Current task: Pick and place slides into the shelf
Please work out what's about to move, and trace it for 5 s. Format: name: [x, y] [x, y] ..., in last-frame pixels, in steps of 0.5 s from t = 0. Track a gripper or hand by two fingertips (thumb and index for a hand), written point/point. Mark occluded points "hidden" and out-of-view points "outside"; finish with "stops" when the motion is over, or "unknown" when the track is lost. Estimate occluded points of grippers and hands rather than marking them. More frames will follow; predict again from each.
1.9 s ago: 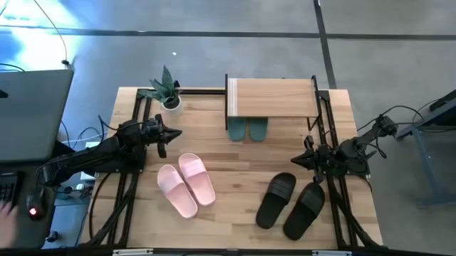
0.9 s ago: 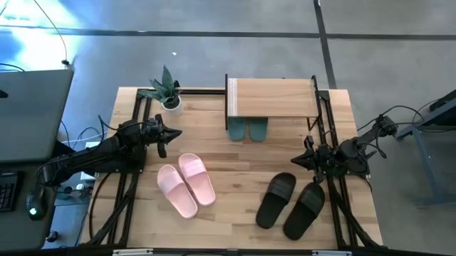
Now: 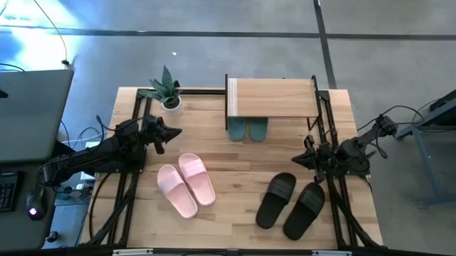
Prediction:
robot's left gripper: [182, 131]/[182, 131] [175, 117]/[175, 117] [160, 118]/[160, 118] [111, 114]/[111, 114] [147, 118]/[147, 118] [166, 136]/[166, 136] [184, 146]/[184, 146] [200, 165]/[200, 165] [209, 190]/[209, 190] [199, 190]/[199, 191] [198, 185]/[195, 195]
robot's right gripper: [293, 159]/[293, 159] [315, 132]/[315, 132] [315, 134]/[315, 134] [338, 131]/[338, 131] [340, 129]/[340, 129] [336, 130]/[335, 128] [312, 148]/[309, 143] [319, 172]/[315, 166] [304, 190]/[303, 184] [293, 197]/[294, 192] [288, 213]/[289, 208]

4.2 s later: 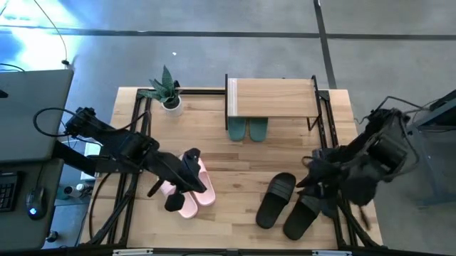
black slide sandal: [304, 211] [304, 211] [304, 211] [304, 211] [304, 211] [304, 211] [304, 211] [305, 211] [300, 213] [287, 219] [275, 225]
black slide sandal: [276, 201] [276, 201] [276, 201] [276, 201] [276, 201] [276, 201] [276, 201] [276, 201] [273, 200] [267, 200] [260, 199]
robot's left gripper: [206, 191]/[206, 191] [199, 187]/[197, 193] [198, 185]/[195, 195] [199, 184]/[195, 195] [199, 184]/[195, 195] [199, 184]/[196, 195] [201, 184]/[198, 195] stops
robot's right gripper: [299, 191]/[298, 186] [290, 204]/[291, 199] [284, 217]/[286, 213] [300, 219]/[302, 215] [310, 219]/[313, 216] [313, 215]/[318, 211] [310, 214]/[317, 207] [315, 209]/[321, 204] [316, 209]/[320, 205] [318, 205]/[319, 205] [293, 216]/[293, 216]

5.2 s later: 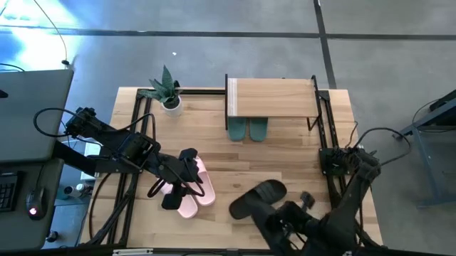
black slide sandal: [270, 227] [247, 198] [267, 140] [286, 82] [294, 89] [298, 95] [302, 97] stops
robot's left gripper: [202, 184]/[199, 195] [201, 186]/[198, 196] [202, 173]/[200, 184] [209, 161]/[209, 173] [206, 158]/[206, 169] stops
robot's right gripper: [275, 209]/[275, 209] [255, 175]/[255, 175] [271, 112]/[271, 112] [293, 66]/[293, 66] [301, 74]/[301, 74] [306, 85]/[306, 85] [308, 85]/[308, 85] [310, 83]/[310, 83] [310, 84]/[310, 84] [308, 88]/[309, 86] [308, 89]/[312, 84]

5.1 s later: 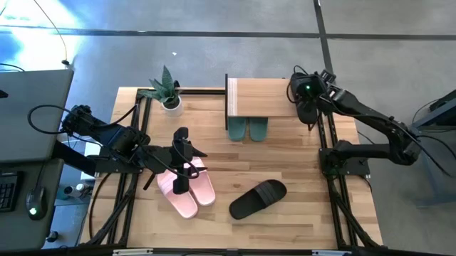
black slide sandal: [258, 199] [258, 199] [258, 199] [258, 199] [258, 199] [258, 199] [258, 199] [258, 199] [258, 199] [258, 193] [256, 168]
robot's left gripper: [208, 157]/[208, 168] [208, 157]/[208, 169] [213, 155]/[212, 166] [230, 156]/[225, 165] [250, 184]/[243, 189] [265, 202]/[258, 208] [264, 200]/[258, 205] [267, 191]/[261, 195] [268, 193]/[266, 195] [268, 190]/[267, 190] [265, 159]/[265, 159]
robot's right gripper: [310, 88]/[313, 83] [316, 95]/[320, 91] [314, 110]/[317, 106] [340, 119]/[343, 116] [343, 124]/[346, 121] [338, 126]/[341, 123] stops

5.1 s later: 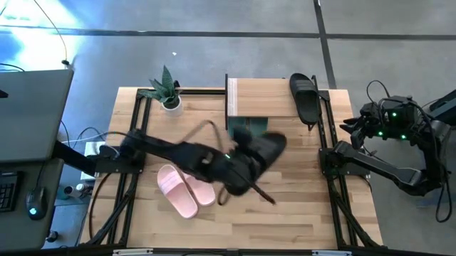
black slide sandal: [256, 163] [240, 113] [245, 84] [258, 82] [265, 87] [272, 93] [273, 100] stops
human hand on the left: outside outside outside outside outside [249, 253]/[246, 243] [248, 253]/[245, 242] [247, 252]/[244, 240] [244, 251]/[241, 235] [244, 251]/[241, 236] [243, 253]/[240, 239]
robot's left gripper: [259, 146]/[259, 146] [223, 86]/[223, 86] [240, 66]/[240, 66] [259, 65]/[259, 65] [268, 73]/[268, 73] [272, 79]/[272, 79] [270, 86]/[270, 86] [271, 86]/[272, 89] [267, 78]/[270, 84] [268, 77]/[271, 85] [267, 78]/[271, 89]
robot's right gripper: [338, 126]/[342, 122] [339, 125]/[342, 121] [340, 123]/[344, 119] stops

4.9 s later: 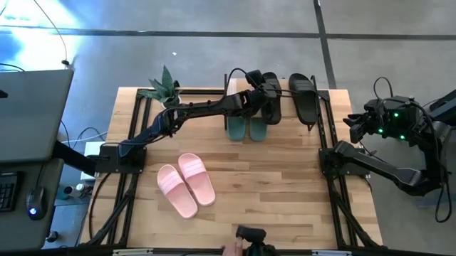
black slide sandal: [271, 98] [270, 99] [269, 99] [269, 99] [269, 99] [269, 99] [271, 98] [272, 96] [275, 96] [278, 97] [281, 98]
human hand on the left: [243, 252]/[239, 238] [245, 255]/[242, 247] outside outside outside outside outside outside outside outside outside
robot's left gripper: [267, 77]/[271, 88] [269, 83]/[273, 94] [264, 89]/[269, 103] [242, 96]/[246, 110] [241, 114]/[242, 127] [229, 109]/[230, 122] stops
robot's right gripper: [342, 120]/[346, 117] [342, 120]/[346, 117] [338, 117]/[342, 114] [313, 102]/[316, 97] [295, 92]/[297, 86] [278, 95]/[279, 89] [272, 94]/[272, 88] [274, 87]/[274, 87] [281, 85]/[281, 85] [283, 85]/[283, 85] [285, 87]/[285, 87]

